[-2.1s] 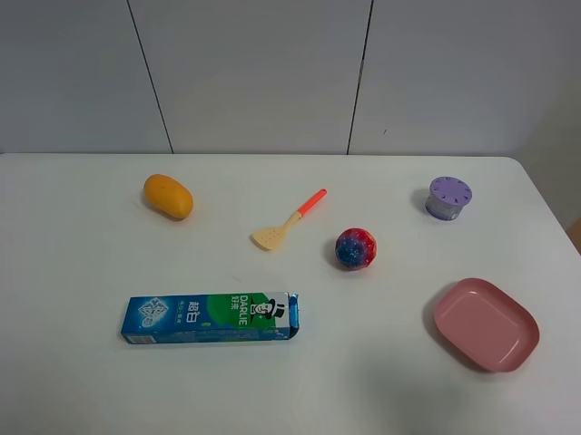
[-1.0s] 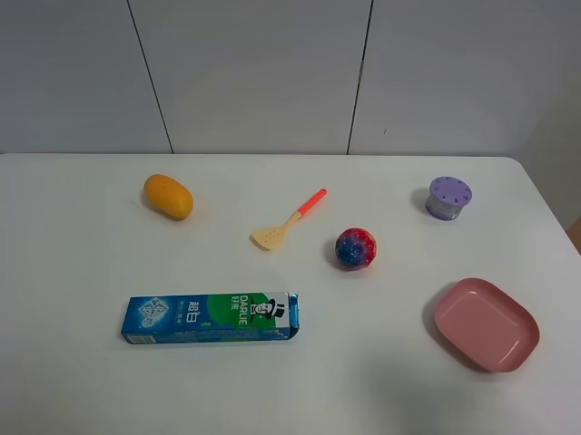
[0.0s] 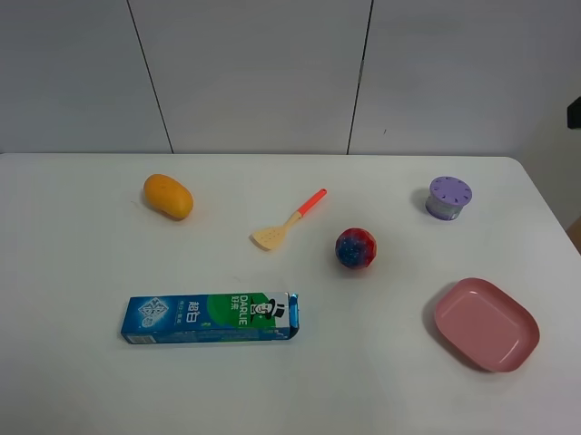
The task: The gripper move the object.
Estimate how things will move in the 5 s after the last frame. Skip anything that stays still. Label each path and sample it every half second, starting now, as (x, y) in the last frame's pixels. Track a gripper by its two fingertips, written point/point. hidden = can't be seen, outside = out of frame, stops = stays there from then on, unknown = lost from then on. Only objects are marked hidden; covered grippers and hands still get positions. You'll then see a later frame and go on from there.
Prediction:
red and blue multicolored ball: (356, 248) (356, 248) (356, 248) (356, 248) (356, 248) (356, 248) (356, 250) (371, 228) (393, 191) (462, 217) (542, 292)
black robot gripper: outside (508, 126)/(579, 126) (422, 167)/(488, 165) (393, 202)/(452, 189) (364, 238)/(416, 213) (334, 273)/(380, 237) (342, 272)/(371, 241) (354, 248)/(385, 219) (368, 212)/(409, 185) (431, 239)/(479, 210) (510, 315)/(556, 285)

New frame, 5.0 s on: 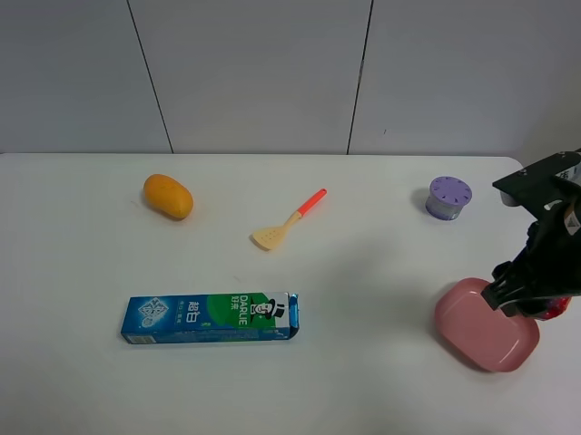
red and blue multicolored ball: (542, 292) (539, 305) (515, 306) (499, 307) (497, 304) (491, 314) (495, 336) (491, 335) stops
black robot gripper: (510, 315)/(556, 285) (506, 322)/(555, 295) (486, 320)/(533, 297) (471, 319)/(517, 298) (468, 316)/(515, 295) (462, 323)/(532, 315) (473, 319)/(551, 315) (506, 201)/(579, 196) outside outside outside

